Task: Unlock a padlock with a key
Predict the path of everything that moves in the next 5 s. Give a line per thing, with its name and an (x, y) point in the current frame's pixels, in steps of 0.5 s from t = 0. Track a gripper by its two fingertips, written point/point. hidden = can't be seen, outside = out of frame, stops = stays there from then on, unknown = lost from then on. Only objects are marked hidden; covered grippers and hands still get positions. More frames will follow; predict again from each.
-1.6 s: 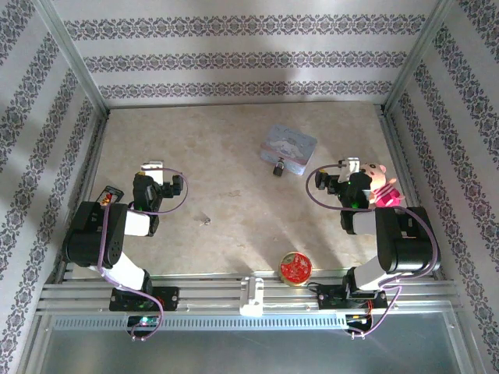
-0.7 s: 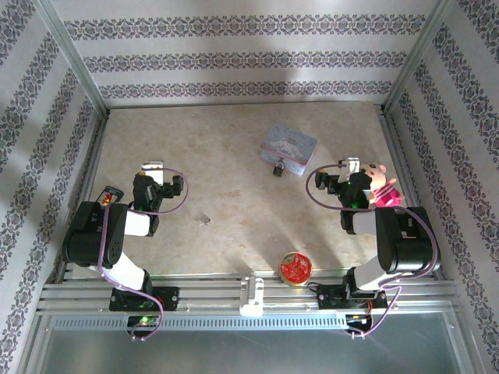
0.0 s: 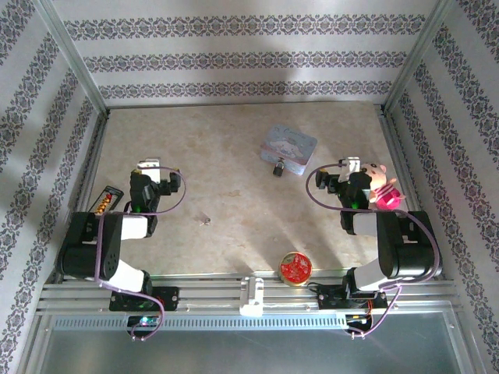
robot's left gripper: (129, 175)/(157, 169) (112, 176)/(139, 163) (109, 194)/(131, 174) (138, 208)/(164, 193) (155, 211)/(181, 202) (176, 217)/(193, 213) (185, 221)/(200, 219) (193, 210)/(205, 208) (188, 205)/(203, 203) (184, 208)/(204, 206) (184, 210)/(200, 209)
robot's right gripper: (325, 167)/(351, 168) (326, 161)/(354, 162) (313, 166)/(343, 166) (303, 170)/(333, 169) (299, 174)/(329, 174) (298, 177)/(328, 178) (298, 177)/(327, 179) stops

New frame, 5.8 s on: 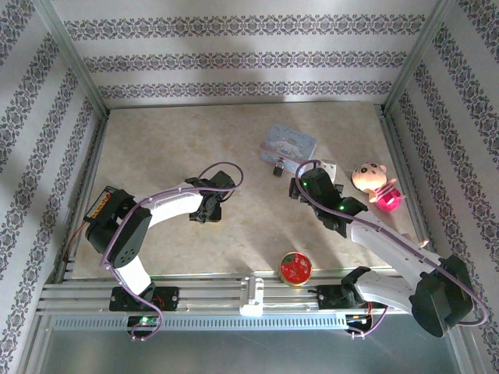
small silver keys on a ring: (204, 221) (203, 220) (203, 221) (204, 220) hidden hidden hidden (241, 173) (240, 171) (239, 167) (243, 162)
robot's left gripper: (186, 205)/(198, 206) (191, 201)/(198, 202) (189, 203)/(195, 204) (192, 204)/(193, 204) (192, 197)/(193, 197) (205, 180)/(206, 180) (223, 159)/(223, 159) (230, 152)/(230, 152) (226, 149)/(226, 149) (224, 145)/(224, 145) (219, 146)/(227, 143)
robot's right gripper: (300, 180)/(329, 185) (302, 178)/(330, 184) (302, 179)/(331, 186) (303, 179)/(332, 186) (301, 180)/(329, 187) (283, 180)/(307, 187) (265, 173)/(276, 175) (247, 165)/(253, 165) (239, 165)/(242, 164) (238, 165)/(239, 165) (243, 165)/(243, 165)

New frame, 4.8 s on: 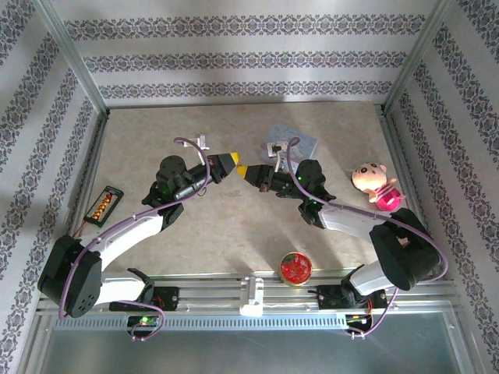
small silver keys on a ring: (238, 164) (248, 166) (251, 171) (251, 171) (251, 171) (249, 172) (240, 173) (231, 173) (227, 174) hidden hidden
robot's left gripper: (223, 145)/(224, 145) (217, 141)/(231, 137) (226, 158)/(239, 157) (236, 160)/(242, 159) (240, 157)/(243, 156) (242, 155)/(242, 155) (223, 157)/(223, 157) (216, 163)/(216, 163) (217, 164)/(217, 164) (215, 167)/(222, 162) (206, 158)/(217, 149)
robot's right gripper: (239, 165)/(239, 165) (249, 171)/(249, 171) (251, 174)/(251, 174) (251, 174)/(251, 174) (251, 174)/(251, 174) (251, 174)/(253, 173) (245, 177)/(256, 172) (230, 176)/(242, 168) (230, 175)/(240, 168) (236, 170)/(236, 170) (257, 169)/(257, 169)

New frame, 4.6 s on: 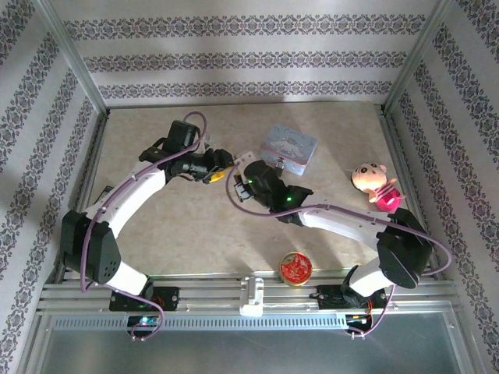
small silver keys on a ring: hidden (253, 176) (251, 175) (250, 173) (249, 173) (249, 172) (249, 171) (249, 162) (250, 158) stops
robot's left gripper: (211, 169)/(222, 161) (210, 156)/(220, 148) (224, 143)/(229, 138) (236, 143)/(239, 140) (241, 144)/(242, 142) (243, 143)/(244, 141) (244, 142)/(244, 142) (243, 138)/(243, 138) (244, 133)/(244, 133) stops
robot's right gripper: (240, 171)/(240, 170) (258, 168)/(258, 168) (249, 163)/(249, 163) (248, 161)/(248, 161) (248, 161)/(248, 161) (248, 160)/(248, 160) (248, 160)/(248, 159) (253, 161)/(255, 160) (253, 159)/(255, 158) (252, 156)/(254, 156) (250, 153)/(252, 152)

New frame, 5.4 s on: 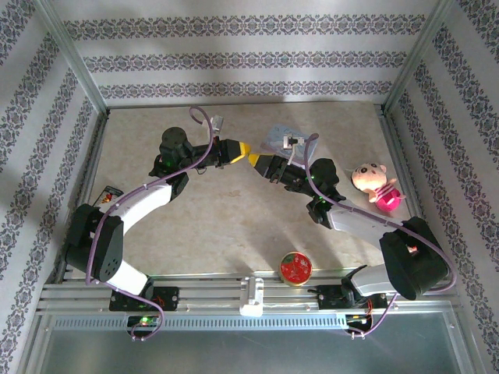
light blue tin box: (288, 149) (288, 149) (288, 149) (288, 149) (288, 149) (290, 149) (286, 147) (274, 149) (253, 158) (240, 164) (239, 165)
small black padlock: hidden hidden hidden (278, 168) (278, 168) (280, 168) (280, 166) (275, 168) (259, 178) (246, 186) (242, 187)
robot's left gripper: (243, 134)/(243, 134) (243, 133)/(243, 133) (239, 135)/(242, 127) (218, 136)/(237, 125) (239, 139)/(260, 132) (251, 142)/(268, 136) (253, 143)/(267, 139) (238, 152)/(252, 148) (219, 173)/(235, 167) (201, 175)/(218, 167) (189, 187)/(206, 175)
robot's right gripper: (250, 153)/(252, 153) (250, 154)/(251, 154) (252, 156)/(253, 156) (301, 164)/(301, 164) (336, 166)/(336, 166) (326, 159)/(326, 159) (318, 153)/(318, 153) (304, 146)/(304, 146) (274, 146)/(274, 146) (265, 160)/(265, 160) (277, 169)/(277, 169)

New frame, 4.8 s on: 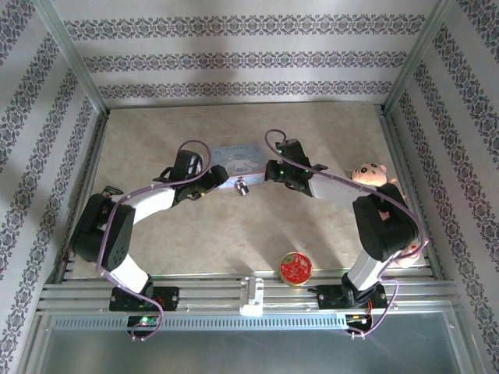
small silver keys on a ring: hidden hidden hidden hidden hidden hidden hidden (291, 202) (278, 207) (271, 210) (264, 210)
robot's left gripper: (195, 183)/(212, 172) (206, 192)/(223, 184) (223, 189)/(241, 182) (222, 180)/(240, 176) (219, 179)/(232, 177) (220, 179)/(233, 177) (222, 178)/(229, 177) (227, 180)/(234, 179) (235, 186)/(243, 183) stops
robot's right gripper: (269, 167)/(269, 167) (286, 180)/(287, 180) (294, 189)/(294, 189) (299, 188)/(300, 188) (300, 188)/(300, 188) (300, 188)/(300, 188) (300, 188)/(300, 188) (293, 205)/(293, 205) (280, 206)/(280, 206) (272, 209)/(272, 209) (265, 206)/(265, 206)

